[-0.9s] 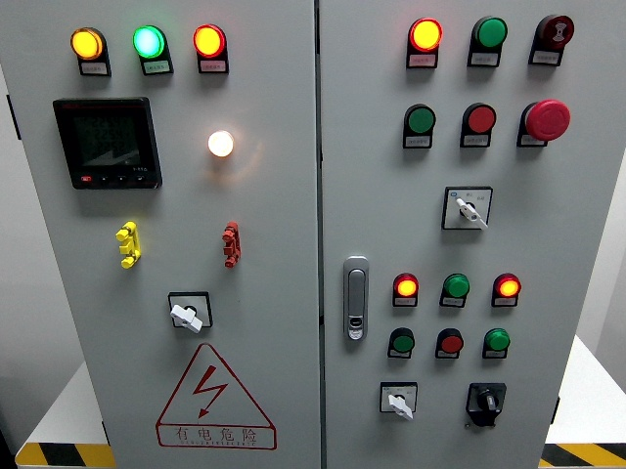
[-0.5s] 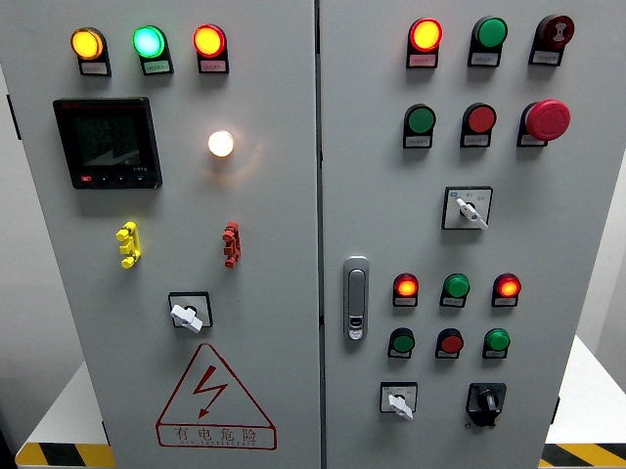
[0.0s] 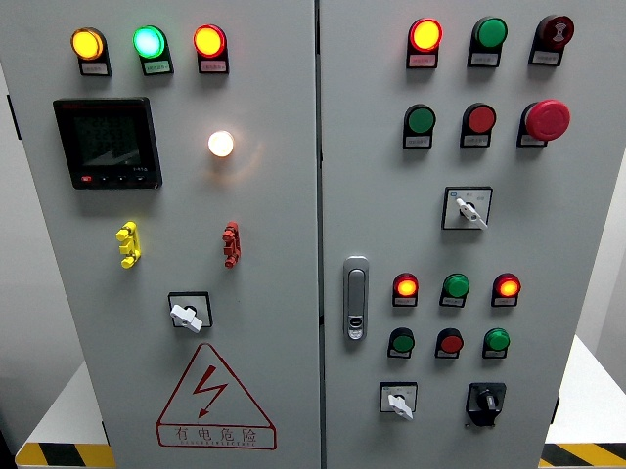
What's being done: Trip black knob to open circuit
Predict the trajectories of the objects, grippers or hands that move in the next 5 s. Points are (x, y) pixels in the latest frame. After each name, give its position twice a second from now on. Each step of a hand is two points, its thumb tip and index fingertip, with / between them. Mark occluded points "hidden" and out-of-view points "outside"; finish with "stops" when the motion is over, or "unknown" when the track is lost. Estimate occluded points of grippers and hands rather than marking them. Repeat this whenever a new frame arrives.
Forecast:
right robot hand: outside outside outside outside outside outside (517, 467)/(529, 447) (504, 460)/(516, 432) (492, 451)/(504, 421) (484, 449)/(496, 418) (475, 449)/(491, 417)

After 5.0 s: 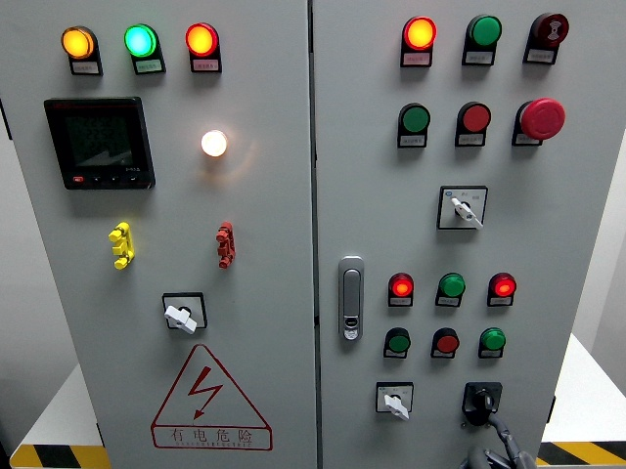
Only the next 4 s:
right robot hand: (475, 449)/(491, 417) (471, 451)/(487, 419) (470, 451)/(485, 418) (468, 450)/(483, 418) (467, 449)/(481, 418) (468, 450)/(483, 419) (479, 451)/(491, 421) (494, 453)/(503, 423) (504, 461)/(513, 429)

